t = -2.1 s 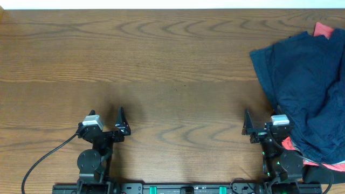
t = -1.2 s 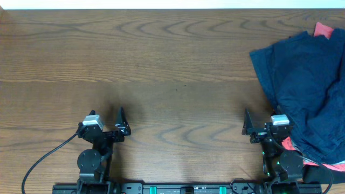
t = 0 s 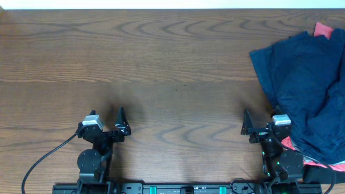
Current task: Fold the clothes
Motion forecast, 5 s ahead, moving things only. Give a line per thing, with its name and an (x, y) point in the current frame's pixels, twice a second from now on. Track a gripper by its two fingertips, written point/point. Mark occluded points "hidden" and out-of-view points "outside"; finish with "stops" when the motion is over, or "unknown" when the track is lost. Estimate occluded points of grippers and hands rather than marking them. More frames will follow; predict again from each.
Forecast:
navy blue shorts: (308, 93) (308, 93) (308, 93) (308, 93) (308, 93) (308, 92) (279, 91) (237, 93) (232, 93) (232, 93) (230, 95)
robot's left gripper: (96, 111)/(122, 108) (101, 114)/(127, 110) (101, 112)/(128, 107) (102, 114)/(129, 110) (102, 114)/(129, 110) (103, 114)/(129, 110) (102, 114)/(129, 109) (103, 114)/(129, 109) (120, 117)/(143, 110) (156, 130)/(177, 121) (189, 141)/(200, 138)
robot's right gripper: (245, 109)/(274, 106) (247, 106)/(277, 105) (246, 92)/(275, 89) (271, 96)/(293, 100) (280, 100)/(286, 101) (280, 81)/(280, 81) (212, 86)/(212, 86) (165, 89)/(168, 87) (210, 82)/(238, 79) (246, 89)/(274, 94) (250, 91)/(279, 96)

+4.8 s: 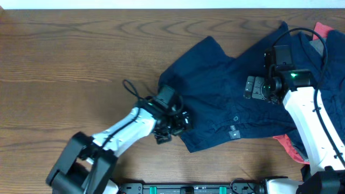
navy blue shorts: (232, 93) (227, 99) (169, 95) (157, 95) (157, 95) (151, 94) (143, 93) (136, 92) (135, 93) stops
robot's left gripper: (174, 139)/(196, 130) (180, 148)/(181, 148) (97, 95)/(105, 90) (111, 118)/(133, 106) (147, 145)/(168, 136) (172, 150)/(172, 149) (129, 137)/(129, 137) (99, 144)/(113, 134) (108, 155)/(124, 146) (114, 153)/(126, 144) (117, 156)/(117, 156)
robot's right gripper: (250, 90)/(279, 96) (250, 91)/(279, 97) (249, 92)/(278, 98) (248, 92)/(276, 98) (248, 93)/(276, 99) (248, 93)/(276, 99) (246, 95)/(274, 100) (224, 92)/(249, 95) (205, 120)/(227, 125) (197, 123)/(218, 129) (201, 95)/(222, 97)

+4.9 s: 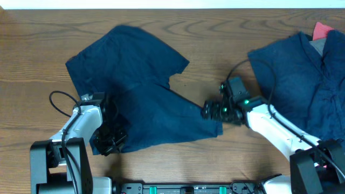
navy blue shorts: (135, 94) (134, 96) (132, 97) (132, 98) (132, 98) (132, 98) (132, 98) (132, 98) (131, 98) stops
robot's left gripper: (119, 152)/(120, 152) (109, 154)/(110, 154) stops
robot's right gripper: (202, 109)/(224, 113) (189, 83)/(206, 80) (173, 83)/(189, 79) (179, 77)/(187, 75) (184, 77)/(185, 77) (188, 64)/(198, 64) (175, 60)/(189, 61) (176, 69)/(186, 70) (179, 74)/(179, 74) (140, 83)/(141, 82) (145, 98)/(161, 87)

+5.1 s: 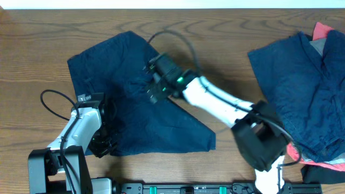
navy blue shorts: (129, 99) (129, 99) (129, 99) (129, 99) (141, 98) (155, 100) (158, 101) (159, 101) (160, 101) (168, 100) (168, 100)
robot's left gripper: (109, 153)/(109, 153) (109, 153)/(110, 152) (109, 153)/(110, 152) (109, 153)/(110, 152) (109, 153)/(110, 152) (109, 150)/(110, 149) (110, 149)/(112, 147) (110, 149)/(112, 147) (110, 148)/(113, 146) (118, 141)/(120, 138) (118, 141)/(121, 138)
robot's right gripper: (151, 88)/(169, 79) (164, 65)/(179, 61) (153, 71)/(164, 69) (153, 70)/(155, 70) (179, 49)/(179, 49) (221, 43)/(233, 44) (225, 60)/(241, 62) (209, 78)/(225, 77) (221, 83)/(223, 82) (228, 75)/(241, 75) (199, 113)/(209, 112)

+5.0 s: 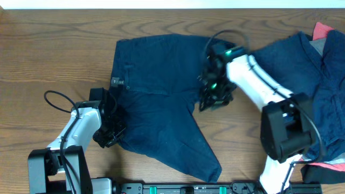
navy blue shorts: (168, 100) (168, 100) (168, 98) (172, 87) (175, 77) stops
robot's left gripper: (118, 141)/(121, 138) (118, 141)/(121, 138) (118, 141)/(121, 139) (127, 130)/(129, 128) (132, 131)/(135, 128) (127, 133)/(130, 131) (122, 130)/(127, 126) (121, 127)/(126, 123) (120, 119)/(127, 116) (121, 118)/(128, 114) (120, 125)/(128, 119)
robot's right gripper: (199, 113)/(209, 112) (187, 138)/(198, 135) (193, 132)/(193, 132) (210, 103)/(213, 103) (222, 94)/(232, 95) (223, 96)/(247, 108) (224, 125)/(244, 140) (218, 128)/(237, 146) (224, 126)/(235, 142) (231, 127)/(238, 138) (231, 126)/(239, 138)

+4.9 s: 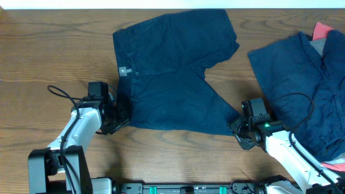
navy blue shorts: (175, 77) (175, 77) (175, 77) (174, 77) (170, 82) (167, 86) (166, 92) (173, 93) (173, 91) (169, 90) (164, 89)
robot's left gripper: (121, 125)/(129, 119) (119, 124)/(127, 117) (120, 131)/(129, 121) (119, 122)/(126, 116) (122, 126)/(123, 126) (118, 135)/(119, 134) (116, 141)/(116, 141) (112, 133)/(112, 133) (107, 120)/(108, 119) (100, 109)/(100, 108) (98, 102)/(98, 101)
robot's right gripper: (231, 126)/(239, 138) (231, 126)/(239, 138) (231, 126)/(239, 138) (231, 126)/(239, 138) (236, 132)/(236, 132) (241, 128)/(241, 128) (260, 117)/(260, 117) (265, 86)/(265, 86) (238, 58)/(238, 58) (217, 50)/(217, 50) (206, 49)/(206, 49)

